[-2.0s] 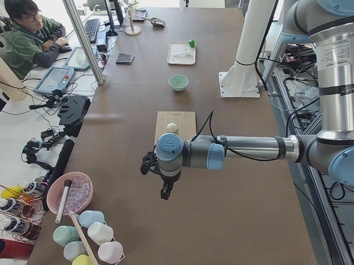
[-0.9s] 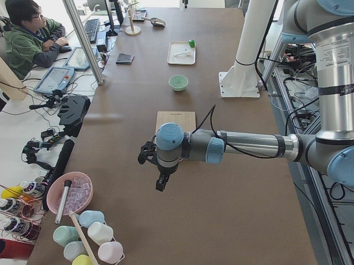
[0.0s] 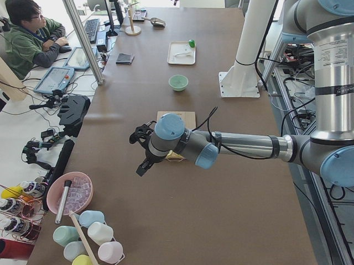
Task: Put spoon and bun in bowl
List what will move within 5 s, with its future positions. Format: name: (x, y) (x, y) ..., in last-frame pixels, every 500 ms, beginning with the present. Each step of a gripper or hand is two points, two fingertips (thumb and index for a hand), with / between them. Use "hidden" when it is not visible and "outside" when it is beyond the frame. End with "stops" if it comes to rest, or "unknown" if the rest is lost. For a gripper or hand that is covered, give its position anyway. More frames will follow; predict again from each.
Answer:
white spoon: (183, 54) (183, 54) (183, 54) (183, 54) (183, 54) (183, 54) (183, 56) (182, 57) (182, 60) (180, 69) (179, 74)
robot's left gripper: (142, 172)/(156, 158) (142, 168)/(154, 153) (150, 153)/(159, 138) (152, 150)/(161, 135) stops
robot's right gripper: (174, 6)/(171, 2) (170, 16)/(168, 12) (170, 34)/(170, 30) (178, 53)/(178, 47) (180, 56)/(180, 52) (181, 56)/(180, 54) (180, 56)/(180, 54) (179, 54)/(180, 52) (176, 61)/(177, 60) (175, 68)/(176, 67) (174, 74)/(175, 73)

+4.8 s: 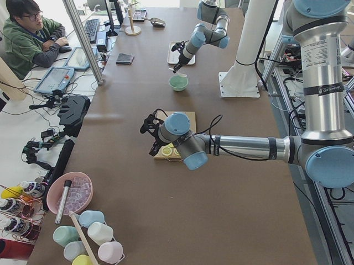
white spoon: (179, 73) (178, 76) (177, 79) stops
white bun: hidden hidden hidden hidden hidden hidden (172, 127) (172, 127) (172, 127) (173, 117) (176, 91)
robot's left gripper: (153, 151)/(162, 136) (153, 151)/(162, 136) (153, 152)/(162, 137) (154, 152)/(163, 138) (157, 147)/(165, 132) (158, 140)/(167, 127) (163, 134)/(171, 123) (166, 131)/(174, 121) (168, 131)/(174, 124) (168, 117)/(170, 115) (171, 86)/(172, 85)
robot's right gripper: (174, 73)/(175, 72) (176, 77)/(178, 76) (176, 78)/(177, 76) (169, 75)/(175, 70) (164, 63)/(170, 57) (163, 45)/(165, 39) (163, 35)/(162, 29) (165, 33)/(163, 27) stops

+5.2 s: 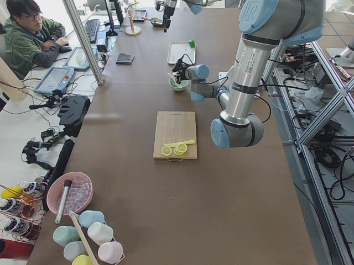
robot's left gripper: (175, 78)/(176, 76) (176, 80)/(180, 71) (176, 78)/(181, 67) (165, 89)/(169, 77) (153, 121)/(162, 109) (145, 156)/(156, 142) (157, 195)/(165, 176) (162, 200)/(169, 181) (164, 200)/(171, 181) (167, 201)/(174, 182) (168, 200)/(174, 181)
robot's right gripper: (165, 33)/(163, 27) (165, 33)/(163, 27) (165, 32)/(163, 27) (168, 27)/(166, 21) (173, 14)/(169, 8) (178, 6)/(175, 1) (182, 2)/outside (185, 4)/outside (182, 9)/(181, 4) (182, 10)/(181, 5) (182, 12)/(182, 7)

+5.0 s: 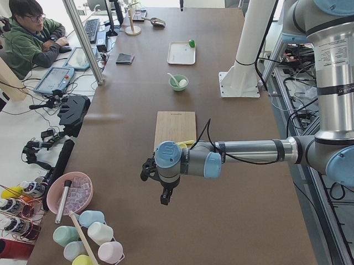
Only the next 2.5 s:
hand on the left: (52, 42)/(53, 46) (47, 38)/(47, 42) (43, 33)/(42, 36) (43, 25)/(42, 25) (42, 17)/(41, 14) (42, 13)/(41, 7)

